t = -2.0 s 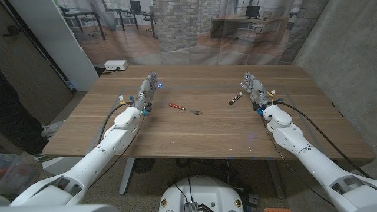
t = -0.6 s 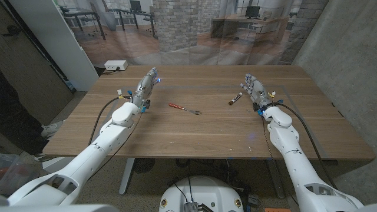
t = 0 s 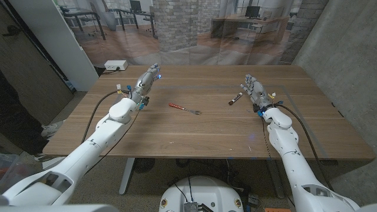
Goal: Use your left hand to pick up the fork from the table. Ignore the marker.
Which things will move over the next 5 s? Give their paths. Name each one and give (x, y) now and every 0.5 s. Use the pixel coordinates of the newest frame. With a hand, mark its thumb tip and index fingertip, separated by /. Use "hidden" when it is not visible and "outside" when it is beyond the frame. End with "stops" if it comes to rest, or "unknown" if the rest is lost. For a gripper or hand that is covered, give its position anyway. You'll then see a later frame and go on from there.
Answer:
left hand: (160, 76)/(158, 66) (161, 74)/(160, 64) (161, 72)/(162, 63) (162, 71)/(164, 61) (163, 70)/(166, 61) (164, 69)/(168, 61) (165, 68)/(171, 61) (167, 68)/(172, 61) (170, 69)/(175, 62) (175, 70)/(178, 63) (176, 73)/(181, 64)

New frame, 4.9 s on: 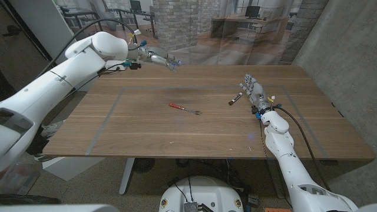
left hand: (177, 72)/(181, 64) (176, 74)/(181, 65) (173, 78)/(181, 68) (170, 79)/(180, 71) (168, 81)/(179, 73) (167, 84)/(177, 76) (164, 87)/(176, 78) (164, 89)/(175, 79) (164, 91)/(174, 81) (164, 93)/(173, 82) (165, 94)/(174, 84)

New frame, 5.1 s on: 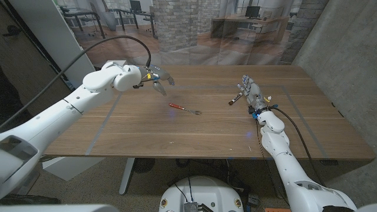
left hand: (166, 95)/(174, 84) (167, 97)/(176, 87) (169, 100)/(177, 90) (170, 103)/(177, 92) (170, 104)/(176, 94) (169, 105)/(175, 96) (169, 105)/(174, 96) (169, 106)/(175, 98) (171, 108)/(176, 100) stops

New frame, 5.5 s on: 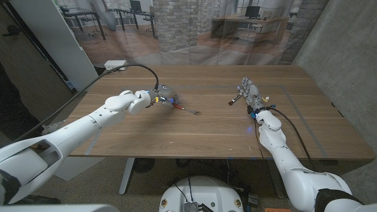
fork with red handle: (184, 109) (183, 108) (183, 108) (182, 107) (182, 104) (182, 100) (182, 96) (182, 92) (181, 89) (182, 85) (182, 82)
left hand: (173, 108)/(177, 103) (174, 107)/(177, 102) (174, 106)/(177, 102) (172, 105)/(176, 101) (171, 101)/(175, 97) (171, 98)/(174, 94) (170, 94)/(173, 90) (169, 90)/(173, 87) (169, 87)/(173, 84) (170, 84)/(173, 80) (170, 81)/(173, 77)

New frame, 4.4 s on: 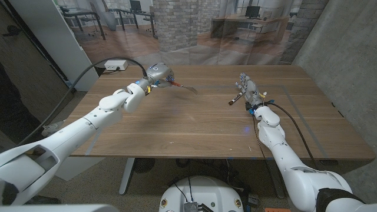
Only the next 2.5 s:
fork with red handle: (181, 86) (182, 83) (183, 80) (183, 76) (184, 73) (185, 71)
left hand: (170, 85)/(173, 81) (170, 82)/(173, 77) (170, 78)/(174, 74) (171, 75)/(174, 71) (171, 72)/(174, 68) (171, 71)/(174, 67)

